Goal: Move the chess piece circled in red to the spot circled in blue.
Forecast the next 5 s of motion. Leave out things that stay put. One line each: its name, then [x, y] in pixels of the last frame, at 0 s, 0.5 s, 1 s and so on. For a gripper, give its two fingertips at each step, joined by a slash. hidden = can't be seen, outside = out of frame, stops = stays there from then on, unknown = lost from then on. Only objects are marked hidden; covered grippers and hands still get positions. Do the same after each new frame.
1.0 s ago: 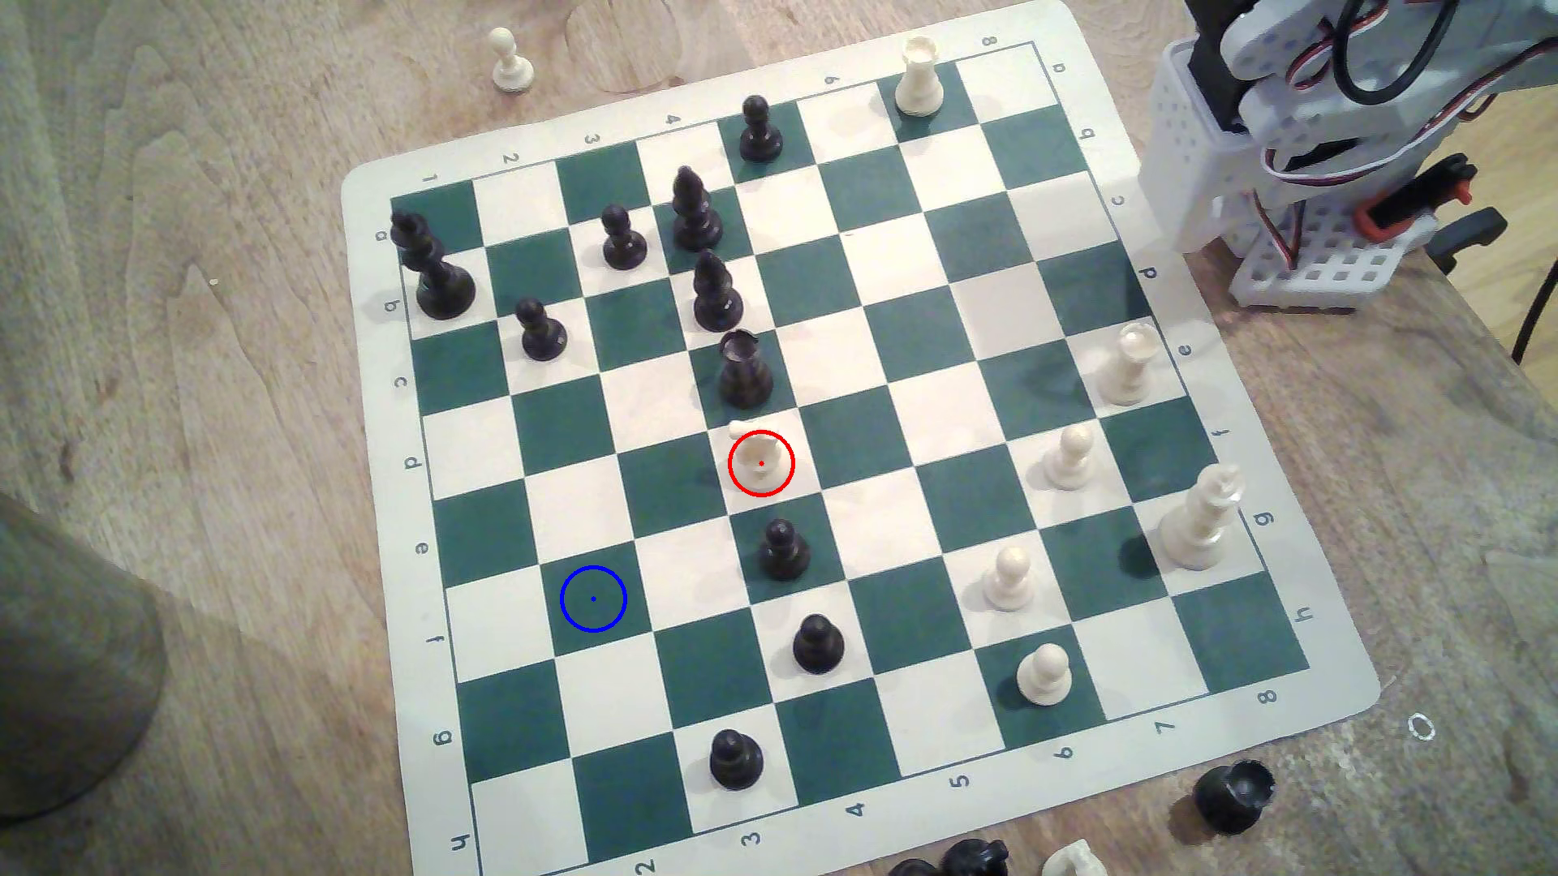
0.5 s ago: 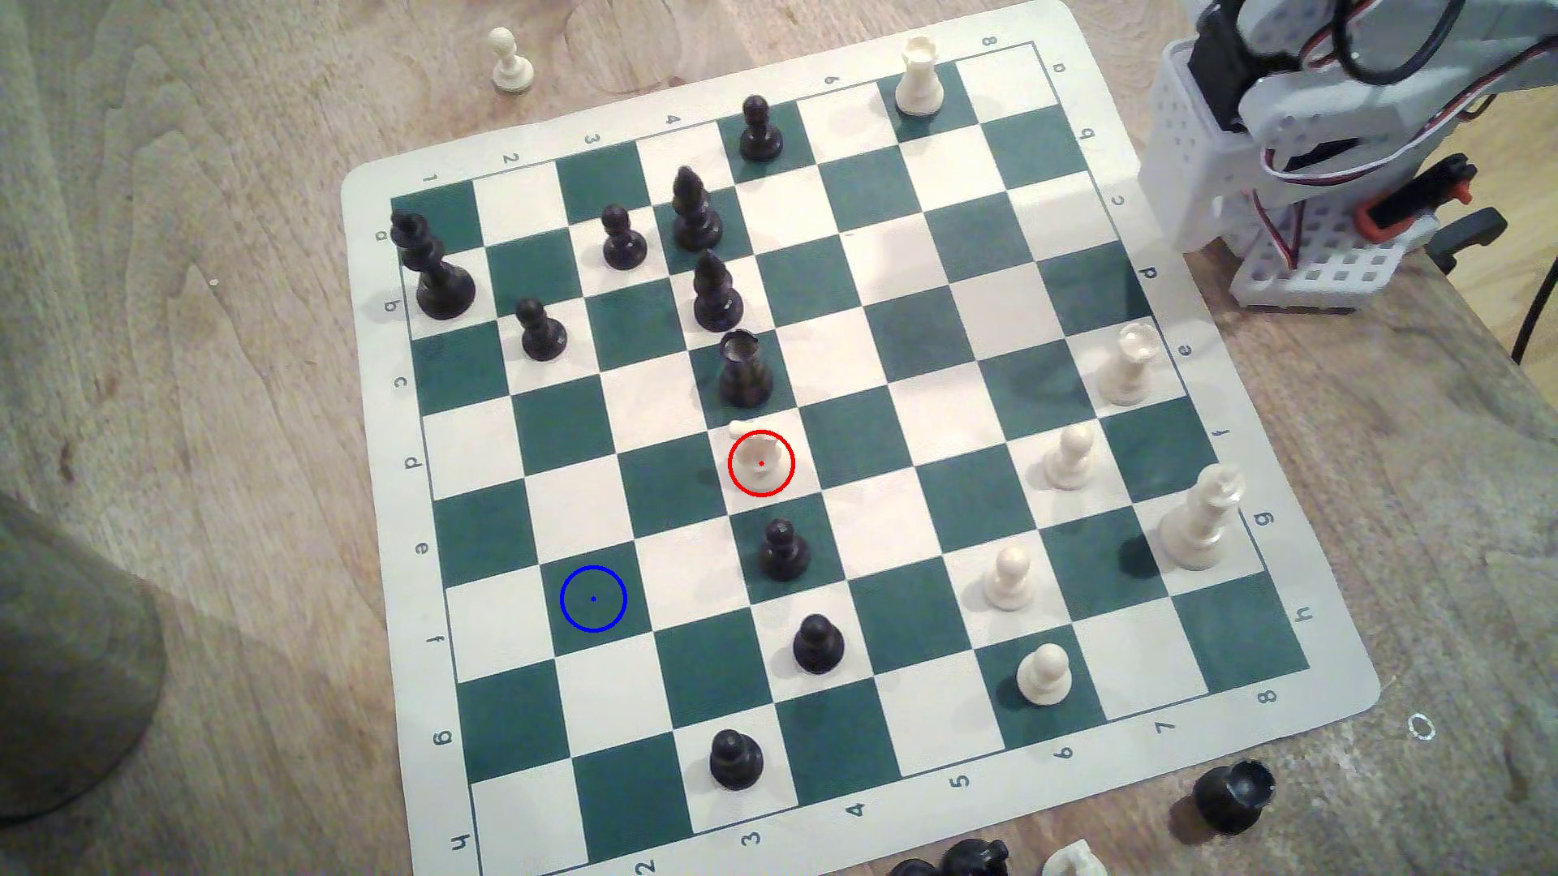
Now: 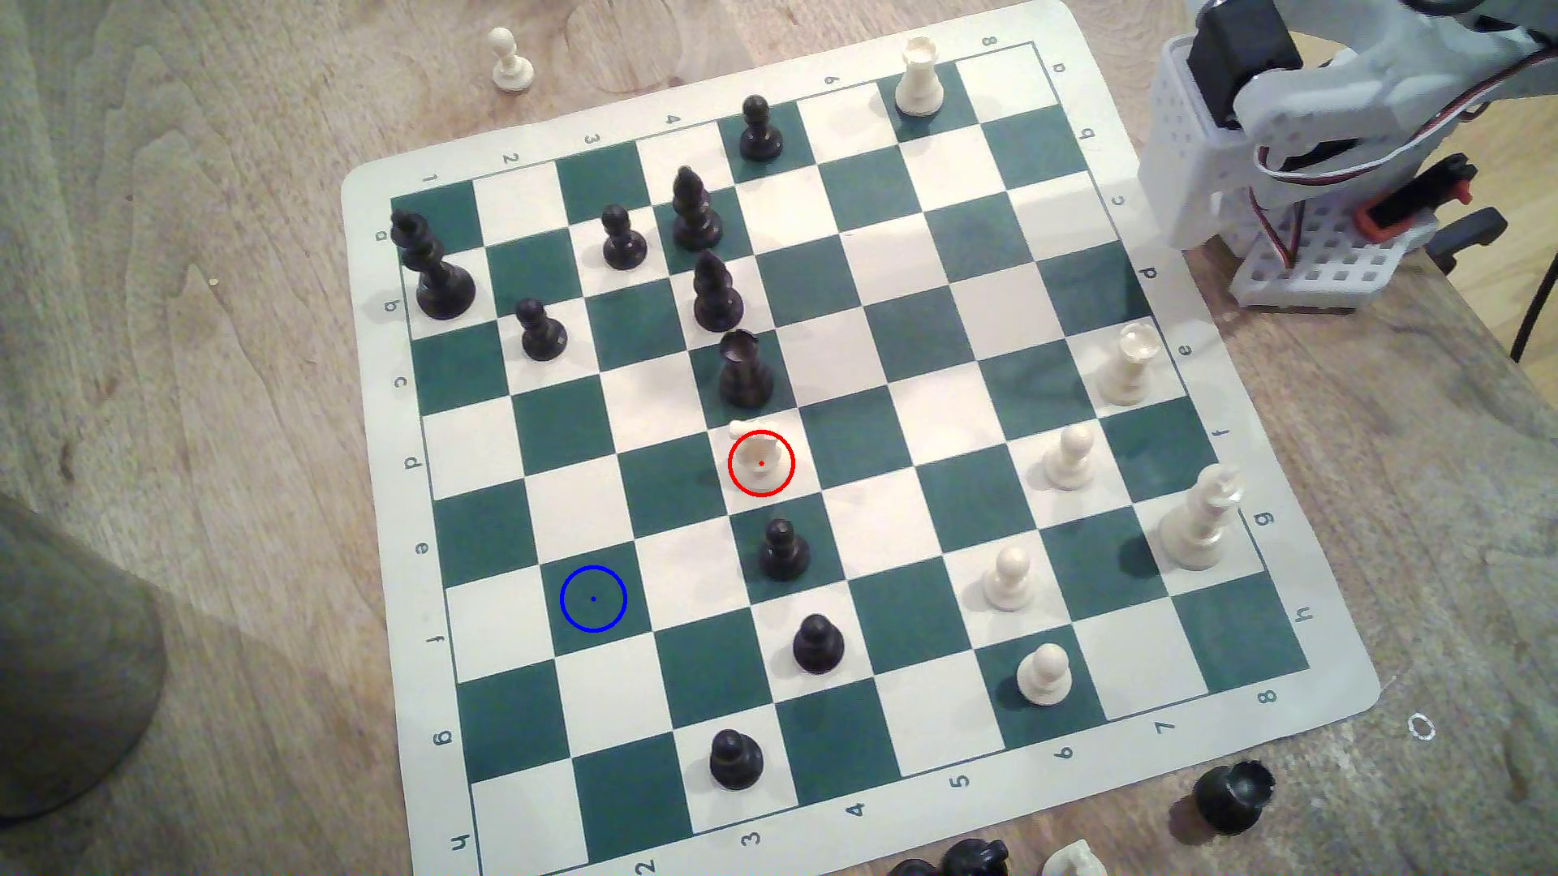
white chess knight: [757, 455] [757, 455] [757, 455] [757, 455] [757, 455] [757, 455] [757, 455] [757, 455] [757, 455] [757, 455] [702, 476]
white robot gripper: outside outside outside [898, 382]/[874, 336] [875, 420]/[853, 358] [839, 474]/[819, 392] [811, 497]/[790, 416] [795, 492]/[774, 424] [781, 479]/[762, 427] [767, 467]/[750, 430] [703, 485]/[686, 448]

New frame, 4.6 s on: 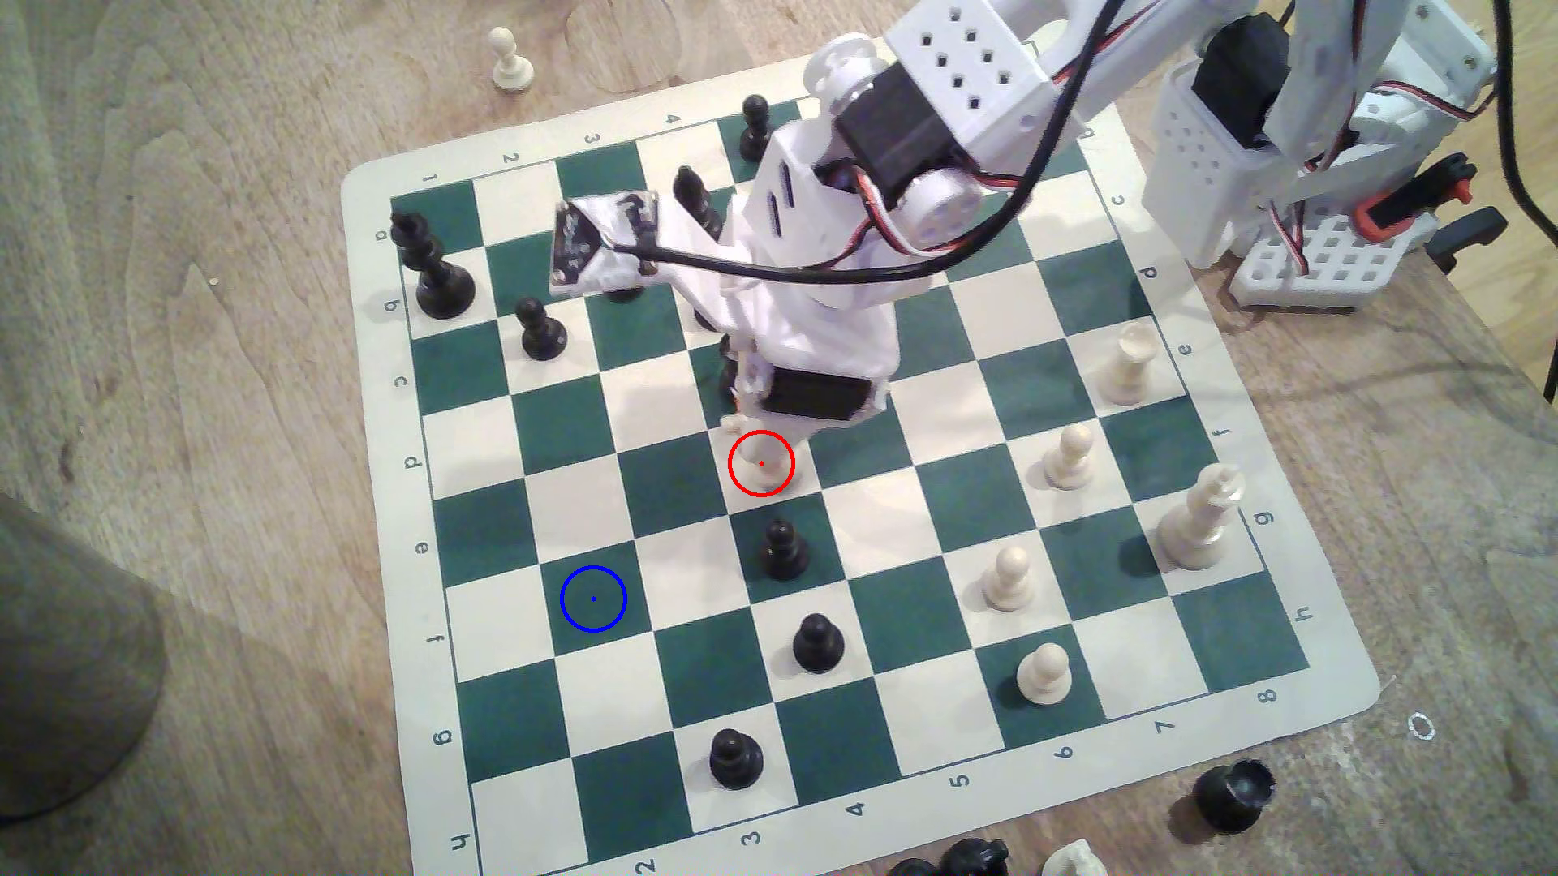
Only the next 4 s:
white chess knight: [757, 455] [688, 481] [623, 517] [581, 580] stops
white robot gripper: [764, 465]/[747, 431] [687, 490]/[670, 452] [615, 525]/[599, 484] [572, 581]/[561, 545] [573, 590]/[557, 551] [577, 595]/[557, 546] [622, 577]/[597, 515] [730, 524]/[695, 447] [815, 482]/[774, 392]

